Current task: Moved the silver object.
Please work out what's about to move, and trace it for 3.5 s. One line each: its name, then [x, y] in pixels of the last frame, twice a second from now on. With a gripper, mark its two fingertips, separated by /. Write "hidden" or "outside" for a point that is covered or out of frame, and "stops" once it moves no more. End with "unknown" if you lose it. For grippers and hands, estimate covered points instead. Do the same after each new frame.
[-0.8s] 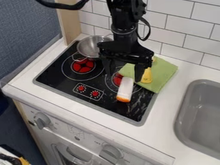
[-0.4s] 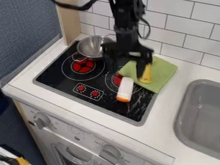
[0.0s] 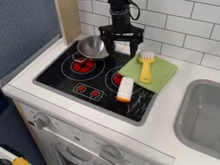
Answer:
silver metal pan: [95, 48] [98, 48] [99, 50] [97, 50] [62, 51] [59, 57] [55, 63] [52, 69]
black robot gripper: [111, 55]/[133, 57] [109, 58]/[128, 60] [109, 58]/[119, 60] [108, 48]/[114, 50] [75, 45]/[80, 47] [72, 48]/[84, 49] [70, 51]/[88, 51] [67, 54]/[91, 52]

